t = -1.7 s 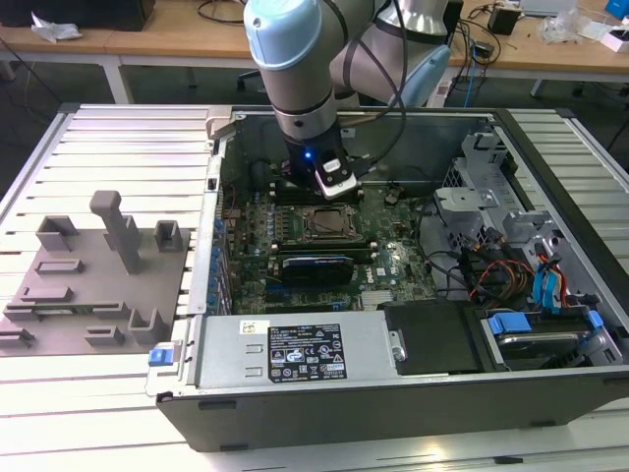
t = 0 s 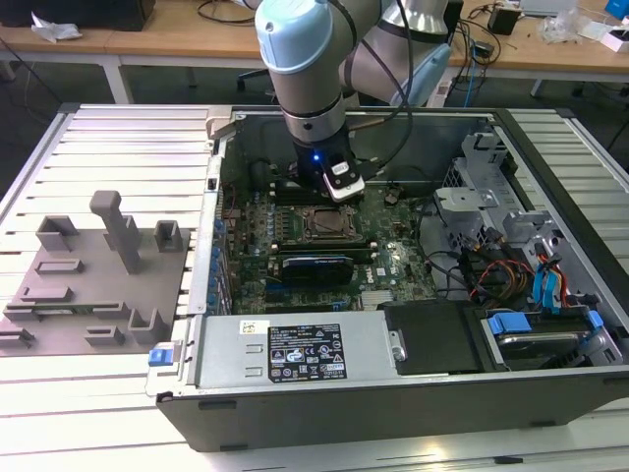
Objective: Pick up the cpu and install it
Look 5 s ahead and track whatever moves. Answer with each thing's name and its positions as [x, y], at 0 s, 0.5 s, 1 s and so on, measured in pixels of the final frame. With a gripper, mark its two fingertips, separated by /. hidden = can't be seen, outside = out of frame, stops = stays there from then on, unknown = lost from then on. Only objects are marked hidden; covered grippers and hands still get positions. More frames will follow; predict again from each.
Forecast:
gripper: [336, 204]/[336, 204] [337, 205]/[336, 205] [337, 205]/[336, 205] [337, 205]/[336, 205] [337, 204]/[337, 204] [338, 199]/[337, 199] [338, 202]/[338, 202] [337, 208]/[337, 208] [337, 212]/[336, 212] [331, 213]/[331, 213] [324, 214]/[324, 214]

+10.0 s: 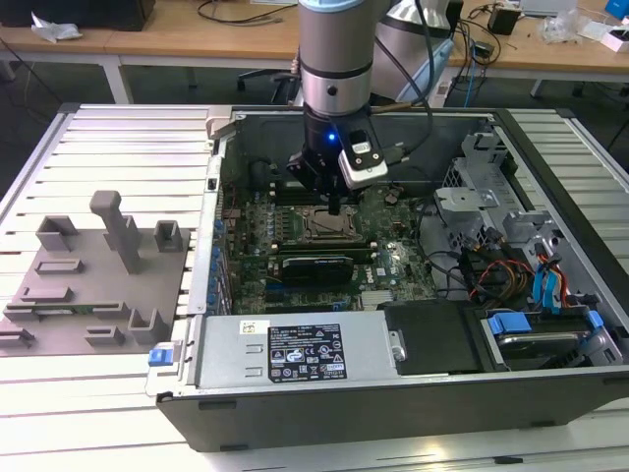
gripper: [335, 212]/[334, 212] [335, 216]/[335, 216] [334, 223]/[334, 222] [334, 225]/[333, 225] [329, 227]/[329, 227] [326, 228]/[325, 228] [325, 228]/[325, 228] [317, 232]/[317, 232] [317, 234]/[316, 234] [314, 238]/[314, 238] [312, 238]/[312, 238]

